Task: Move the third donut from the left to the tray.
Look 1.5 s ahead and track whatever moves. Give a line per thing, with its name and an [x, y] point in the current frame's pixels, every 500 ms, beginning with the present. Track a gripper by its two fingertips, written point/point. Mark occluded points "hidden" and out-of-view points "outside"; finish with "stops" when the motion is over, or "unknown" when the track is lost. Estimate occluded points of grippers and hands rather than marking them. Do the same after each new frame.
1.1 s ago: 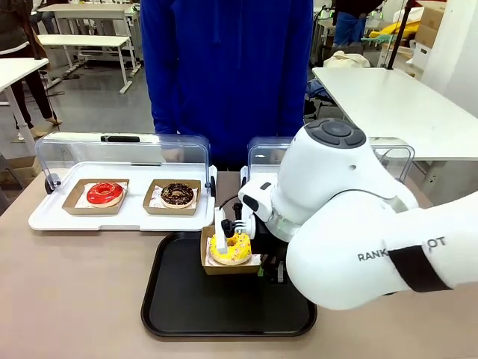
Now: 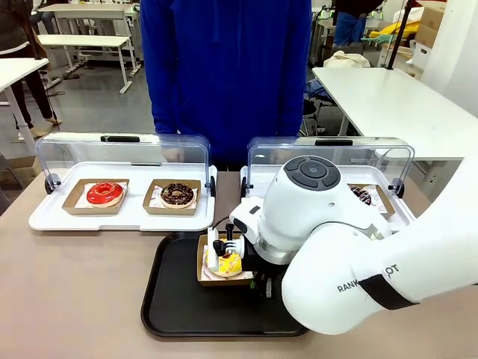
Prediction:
robot's right gripper: [254, 285]/[254, 287] [254, 267]/[256, 297] [262, 246]/[264, 284] [265, 240]/[268, 280]

